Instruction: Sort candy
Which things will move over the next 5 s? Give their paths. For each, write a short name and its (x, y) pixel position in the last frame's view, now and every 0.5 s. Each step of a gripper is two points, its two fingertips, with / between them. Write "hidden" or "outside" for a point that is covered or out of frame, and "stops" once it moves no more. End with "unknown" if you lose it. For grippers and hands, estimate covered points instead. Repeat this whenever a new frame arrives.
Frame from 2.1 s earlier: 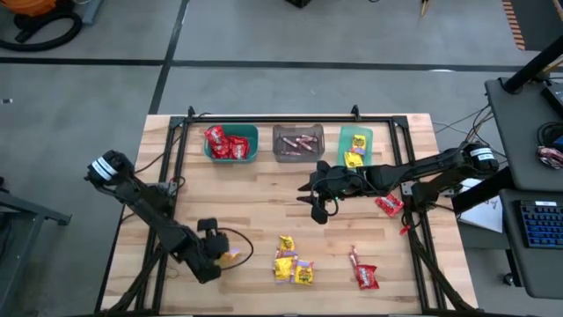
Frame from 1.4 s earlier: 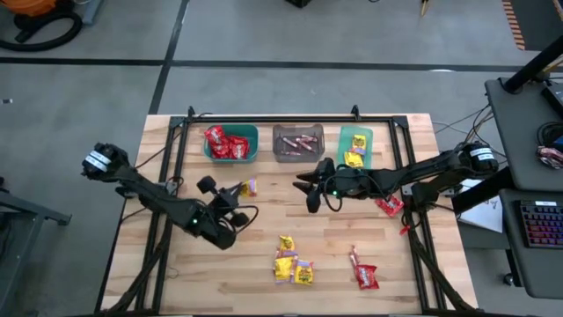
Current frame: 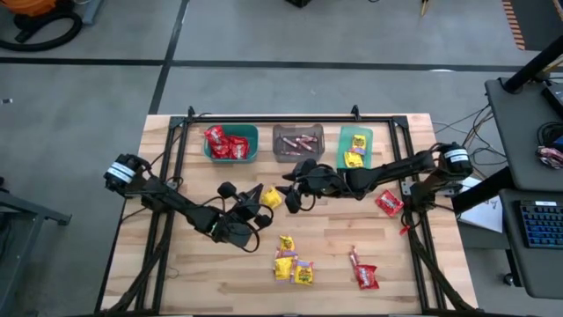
yellow candy packet: (271, 198) (272, 197) (271, 197) (270, 197) (272, 198) (276, 199) (284, 202) stops
robot's left gripper: (262, 184)/(262, 184) (265, 192)/(265, 192) (254, 212)/(254, 212) (255, 201)/(258, 206) (259, 193)/(264, 200) (265, 196)/(267, 200) (266, 199)/(266, 199) (260, 200)/(260, 200) (252, 204)/(252, 204) (256, 204)/(256, 204) (258, 204)/(258, 204)
robot's right gripper: (277, 187)/(282, 178) (278, 190)/(284, 180) (272, 196)/(277, 186) (274, 199)/(278, 188) (276, 201)/(279, 190) (277, 201)/(280, 191) (279, 202)/(281, 194) (279, 200)/(281, 193) (286, 203)/(288, 195) (287, 210)/(287, 198) (286, 205)/(286, 202)

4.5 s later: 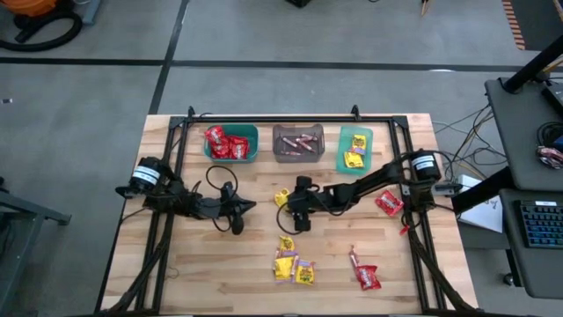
yellow candy packet: (282, 198) (282, 198) (277, 217) (274, 228) (269, 225) (264, 219) (261, 206) (265, 205) (264, 206) hidden hidden
robot's left gripper: (256, 204)/(256, 204) (258, 204)/(258, 204) (268, 208)/(268, 213) (269, 212)/(268, 223) (273, 217)/(272, 227) (271, 221)/(271, 222) (264, 210)/(264, 210) (268, 209)/(268, 209) (267, 210)/(267, 210) (266, 207)/(266, 212) (258, 204)/(258, 210)
robot's right gripper: (287, 210)/(287, 198) (286, 205)/(286, 202) (280, 221)/(280, 221) (282, 231)/(282, 231) (273, 218)/(273, 218) (274, 218)/(273, 217) (272, 207)/(273, 196) (268, 208)/(269, 197) (268, 204)/(268, 204) (278, 192)/(278, 192) (346, 142)/(346, 142)

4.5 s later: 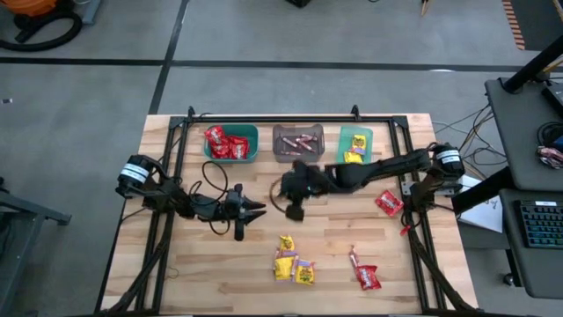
robot's left gripper: (266, 207)/(266, 212) (258, 204)/(258, 210) (253, 201)/(254, 207) (253, 201)/(253, 207) (261, 210)/(261, 216) (264, 223)/(263, 230) (271, 236)/(270, 243) (278, 237)/(278, 247) (282, 233)/(284, 245) (282, 233)/(284, 243) (283, 237)/(283, 240)
robot's right gripper: (278, 192)/(278, 192) (346, 142)/(346, 142) (350, 145)/(350, 145) (349, 132)/(351, 127) (329, 152)/(331, 147) (317, 204)/(318, 197) (315, 229)/(316, 223) (329, 251)/(331, 244) (331, 251)/(333, 244) (330, 248)/(331, 241) (329, 247)/(330, 240)

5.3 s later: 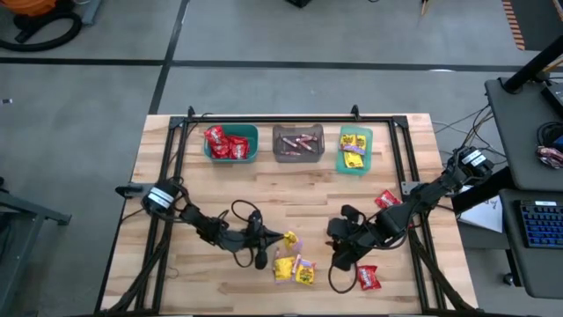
yellow candy packet: (292, 241) (286, 237) (284, 236) (287, 235) (286, 236) (282, 236) stops
robot's left gripper: (283, 237)/(283, 237) (283, 233)/(283, 233) (282, 233)/(282, 233) (287, 233)/(287, 233) (288, 232)/(288, 232) (283, 232)/(283, 232) (271, 232)/(272, 234) (276, 231)/(277, 236) (282, 231)/(282, 231) (282, 232)/(282, 232) (280, 241)/(280, 241)
robot's right gripper: (327, 243)/(328, 235) (314, 232)/(316, 224) (302, 223)/(304, 215) (295, 230)/(296, 222) (295, 234)/(296, 226) stops

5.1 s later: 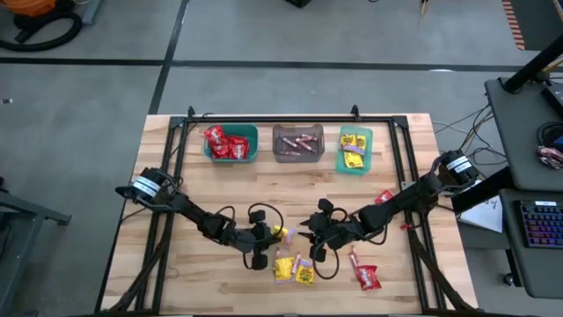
yellow candy packet: (281, 233) (281, 234) (281, 234) (281, 234) (281, 234) (281, 234) (281, 234) (280, 235) (279, 234) (275, 235) (285, 221)
robot's left gripper: (280, 241)/(280, 241) (280, 244)/(280, 244) (276, 245)/(276, 245) (273, 244)/(273, 244) (272, 244)/(272, 244) (272, 244)/(272, 244) (272, 244)/(272, 244) (273, 243)/(273, 243) (276, 245)/(276, 245) (262, 244)/(262, 244) (257, 241)/(257, 241)
robot's right gripper: (298, 233)/(300, 225) (297, 230)/(299, 223) (289, 235)/(290, 228) (286, 228)/(288, 222) (286, 230)/(288, 224) (284, 226)/(286, 219) (284, 228)/(286, 221) (284, 231)/(286, 224) (284, 232)/(285, 226) (278, 236)/(280, 230) (276, 233)/(276, 233)

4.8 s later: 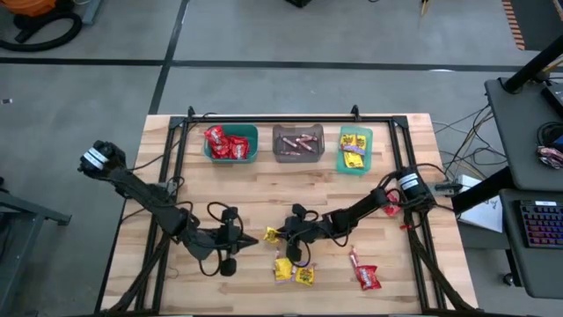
yellow candy packet: (273, 235) (303, 199) (334, 162) (346, 150) (346, 152) stops
pink candy roll: (355, 255) (355, 255) (355, 255) hidden hidden hidden hidden hidden (323, 209) (265, 192) (265, 192)
robot's left gripper: (258, 242)/(258, 242) (255, 237)/(255, 237) (255, 231)/(255, 231) (255, 231)/(255, 231) (255, 232)/(255, 232) (260, 238)/(260, 238) (261, 239)/(261, 239) (261, 238)/(261, 238) (265, 234)/(265, 234) (262, 232)/(263, 239) (247, 218)/(248, 226)
robot's right gripper: (277, 235)/(277, 233) (277, 226)/(277, 226) (338, 154)/(338, 154) (353, 145)/(356, 144) (333, 163)/(339, 160) (343, 245)/(348, 240) (356, 252)/(360, 247) (353, 244)/(355, 243) (322, 213)/(322, 213) (299, 196)/(299, 196) (278, 186)/(279, 184)

